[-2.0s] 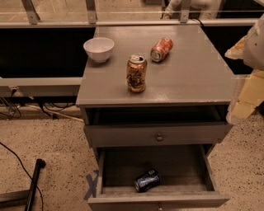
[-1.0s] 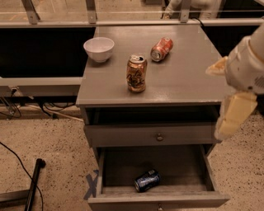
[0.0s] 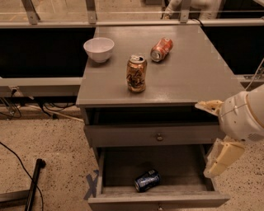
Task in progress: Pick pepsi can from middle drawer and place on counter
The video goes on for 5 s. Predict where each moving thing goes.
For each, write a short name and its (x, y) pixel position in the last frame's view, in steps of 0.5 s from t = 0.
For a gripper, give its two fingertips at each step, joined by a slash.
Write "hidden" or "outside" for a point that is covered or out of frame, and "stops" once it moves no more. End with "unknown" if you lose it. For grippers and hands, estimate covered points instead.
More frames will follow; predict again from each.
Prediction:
robot gripper: (195, 105)/(207, 176) (187, 115)/(201, 181) (175, 131)/(196, 192) (168, 135)/(189, 192) (161, 139)/(181, 192) (158, 144)/(178, 194) (154, 149)/(175, 197) (146, 155)/(171, 199) (140, 162)/(168, 202) (138, 163)/(165, 198) (137, 164)/(160, 192)

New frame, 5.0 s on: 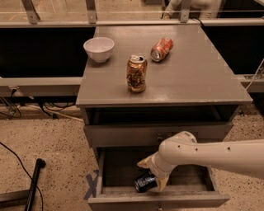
robot gripper: (137, 164)/(160, 192) (136, 165)/(158, 191) (136, 167)/(156, 192) (137, 168)/(156, 193) (139, 173)/(152, 190) (140, 171)/(153, 190) (140, 159)/(163, 197) (141, 162)/(161, 195) (142, 164)/(160, 194) (145, 161)/(162, 192) (147, 162)/(160, 187)

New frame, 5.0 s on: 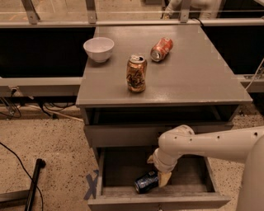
blue pepsi can: (147, 182) (147, 182) (147, 182) (147, 182) (147, 182) (146, 182) (146, 182) (146, 182) (145, 183) (146, 183) (149, 177)
robot gripper: (147, 162)/(160, 187) (144, 163)/(157, 189) (141, 167)/(154, 192) (140, 168)/(152, 192) (140, 170)/(151, 192) (141, 172)/(150, 191) (140, 174)/(149, 192) (139, 175)/(148, 192) (139, 176)/(148, 192) (140, 176)/(148, 192) (145, 169)/(151, 186)

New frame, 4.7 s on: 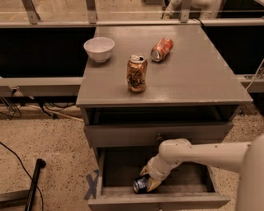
blue pepsi can: (145, 182) (151, 174) (166, 170) (178, 169) (185, 164) (197, 153) (210, 132) (220, 110) (219, 85) (218, 64) (219, 60)
robot gripper: (140, 174)/(148, 191) (147, 166)/(152, 183) (162, 161)/(165, 180) (174, 159)/(177, 179) (183, 154)/(185, 175) (196, 142)/(196, 165) (209, 120)/(206, 145) (219, 96)/(215, 123) (220, 69)/(216, 97) (221, 49)/(216, 76) (223, 45)/(216, 73)

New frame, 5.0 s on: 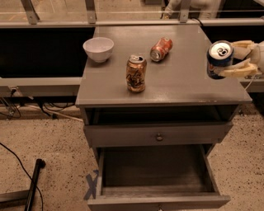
blue pepsi can: (219, 60) (218, 59) (218, 62) (222, 57) (228, 53) (233, 53) (236, 58) (235, 63) (234, 66) (234, 69) (233, 71)
robot gripper: (223, 45)/(216, 73) (221, 48)/(213, 69) (222, 53)/(212, 69) (226, 49)/(217, 63) (232, 47)/(223, 60) (238, 48)/(229, 60) (241, 53)/(232, 64) (239, 59)/(230, 69) (239, 61)/(229, 72) (239, 64)/(229, 75) (238, 66)/(229, 77)

